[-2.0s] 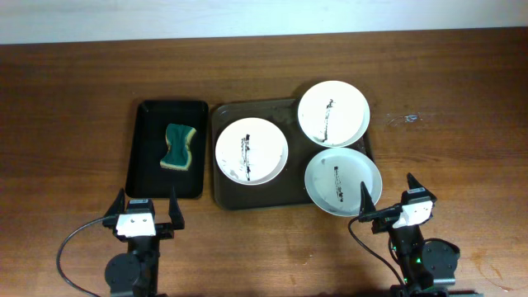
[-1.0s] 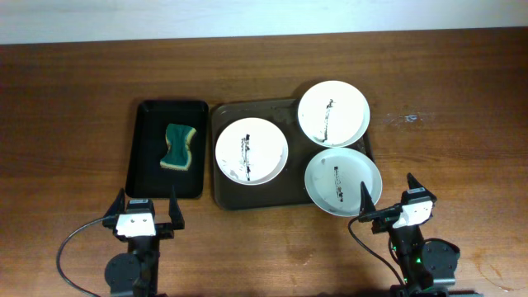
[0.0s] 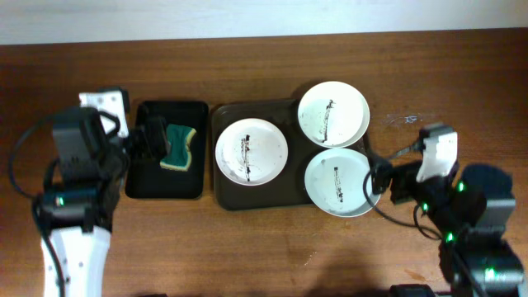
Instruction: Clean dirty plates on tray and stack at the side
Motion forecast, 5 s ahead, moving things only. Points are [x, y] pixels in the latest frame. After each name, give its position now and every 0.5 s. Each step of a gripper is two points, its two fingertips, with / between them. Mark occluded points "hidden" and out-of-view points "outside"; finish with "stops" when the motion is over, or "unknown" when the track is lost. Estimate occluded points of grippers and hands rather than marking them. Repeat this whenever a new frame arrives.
green and yellow sponge: [177, 147] [177, 147] [177, 147] [177, 147] [177, 147] [188, 147] [216, 145] [241, 142] [250, 132] [250, 145] [252, 159]
pale pink plate: [252, 151] [252, 151] [252, 151] [252, 148] [252, 145] [252, 144] [252, 145] [253, 145] [254, 138] [254, 147] [257, 151]
robot's left gripper: [114, 128]/[161, 122] [117, 124]/[160, 113] [127, 122]/[163, 110] [153, 143]/[178, 138] [173, 154]/[181, 154] [169, 149]/[183, 147] [204, 113]/[204, 113] [243, 145]/[243, 145] [257, 137]/[257, 137] [242, 143]/[242, 143] [257, 180]/[257, 180]
robot's right gripper: [369, 152]/[415, 141] [307, 116]/[326, 117] [284, 136]/[292, 137] [285, 141]/[285, 141] [284, 141]/[285, 141] [284, 141]/[285, 141] [283, 144]/[283, 144] [286, 145]/[286, 146] [286, 143]/[286, 143] [285, 145]/[285, 145] [284, 147]/[285, 147]

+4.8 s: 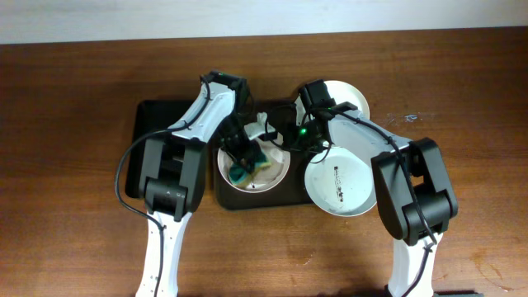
green and yellow sponge: [249, 169] [256, 144] [236, 121] [223, 111] stops
pale pink plate: [254, 163] [261, 133] [256, 141] [273, 142] [281, 127] [285, 113] [312, 123] [392, 136] [411, 141] stops
pale blue plate: [343, 181] [343, 181] [343, 181] [343, 181] [343, 181] [343, 181] [343, 181] [343, 181] [343, 181] [314, 178] [273, 164]
robot's left gripper: [252, 173]/[252, 173] [255, 145]/[255, 145] [226, 104]/[226, 104] [227, 108]/[227, 108] [223, 106]/[223, 106] stops
robot's right gripper: [285, 147]/[285, 147] [292, 139]/[292, 140] [288, 146]/[289, 146] [308, 155]/[309, 155] [321, 131]/[321, 131] [319, 117]/[319, 117] [332, 135]/[332, 135] [447, 154]/[447, 154] [397, 174]/[411, 183] [377, 195]/[377, 195] [288, 157]/[299, 159]

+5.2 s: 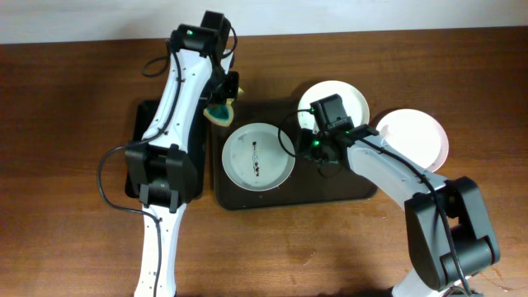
green and yellow sponge: [223, 108] [238, 123] [254, 138] [259, 146] [247, 140] [260, 146] [251, 134] [233, 92] [237, 94] stops
pale blue plate: [258, 157] [259, 152] [259, 148] [259, 144] [257, 143] [257, 146] [257, 145] [265, 158] [285, 140] [287, 138] [403, 132]
robot's left gripper: [224, 103]/[224, 103] [232, 108]/[232, 108] [247, 141]/[247, 141] [254, 137]/[254, 137] [264, 150]/[264, 150] [234, 132]/[234, 132] [254, 124]/[254, 124] [229, 80]/[229, 80] [239, 84]/[239, 84] stops
robot's right gripper: [295, 146]/[309, 149] [292, 148]/[293, 148] [293, 148]/[293, 148] [292, 146]/[293, 147] [293, 149]/[293, 149] [291, 149]/[291, 149] [291, 148]/[292, 148] [301, 159]/[301, 159] [320, 147]/[320, 147] [313, 137]/[313, 137] [454, 145]/[454, 145]

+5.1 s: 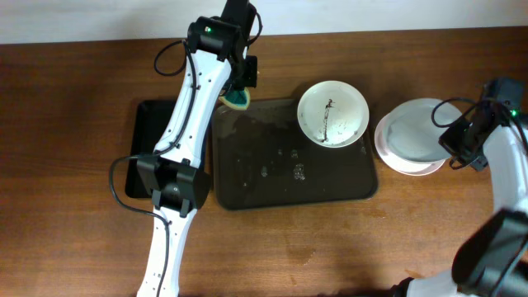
green and yellow sponge: [238, 94] [238, 94] [238, 94] [238, 94] [241, 107] [261, 142] [278, 167] [277, 146] [269, 127] [255, 146] [260, 123]
pale blue plate: [422, 131] [416, 137] [412, 141] stops
cream white plate: [333, 114] [333, 114] [321, 125] [286, 159] [278, 151] [278, 151] [279, 156] [279, 143] [280, 135] [276, 148] [287, 149]
robot's left gripper: [239, 84]/[239, 84] [239, 84]/[239, 84] [239, 84]/[239, 84] [239, 84]/[239, 84] [242, 99]/[242, 99] [266, 139]/[266, 139] [283, 173]/[283, 173] [277, 145]/[277, 145] [283, 122]/[283, 122] [252, 144]/[252, 144] [257, 89]/[257, 89]
robot's right gripper: [457, 151]/[457, 151] [389, 123]/[404, 132] [349, 149]/[349, 149] [302, 147]/[320, 143] [311, 151]/[312, 151] [310, 150]/[310, 150] [311, 151]/[311, 151] [312, 148]/[312, 148] [313, 148]/[313, 148] [309, 151]/[309, 151] [309, 153]/[309, 153]

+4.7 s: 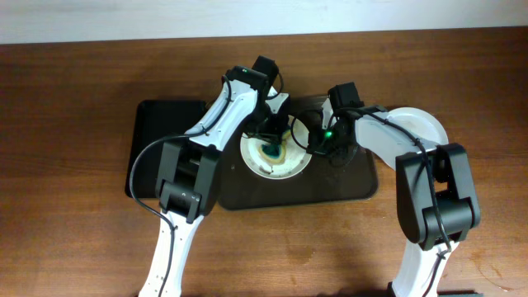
green and yellow sponge: [275, 147] [248, 102] [248, 102] [246, 103] [245, 103] [207, 124] [173, 146] [177, 149] stops
cream white plate: [276, 147] [296, 150] [332, 128] [367, 133] [403, 138] [410, 139] stops
robot's left gripper: [280, 143]/[280, 143] [249, 96]/[249, 96] [250, 96]/[250, 96] [250, 97]/[250, 97] [250, 96]/[250, 96] [202, 76]/[202, 76] [159, 143]/[182, 139] [129, 58]/[180, 50] [129, 58]/[180, 50] [129, 58]/[180, 50] [122, 54]/[174, 45]
robot's right gripper: [309, 152]/[309, 152] [333, 154]/[333, 154] [358, 133]/[358, 133] [374, 144]/[374, 144] [445, 157]/[447, 159] [408, 124]/[436, 136] [407, 126]/[436, 137] [421, 175]/[473, 187] [394, 162]/[443, 160] [369, 181]/[411, 177] [369, 181]/[411, 177]

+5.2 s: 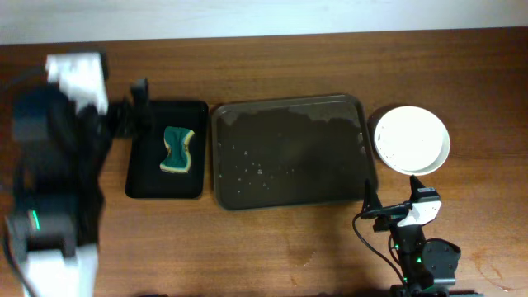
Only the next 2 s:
robot's left gripper: [85, 84]/[142, 81] [125, 184]/[173, 185] [128, 188]/[174, 190] stops

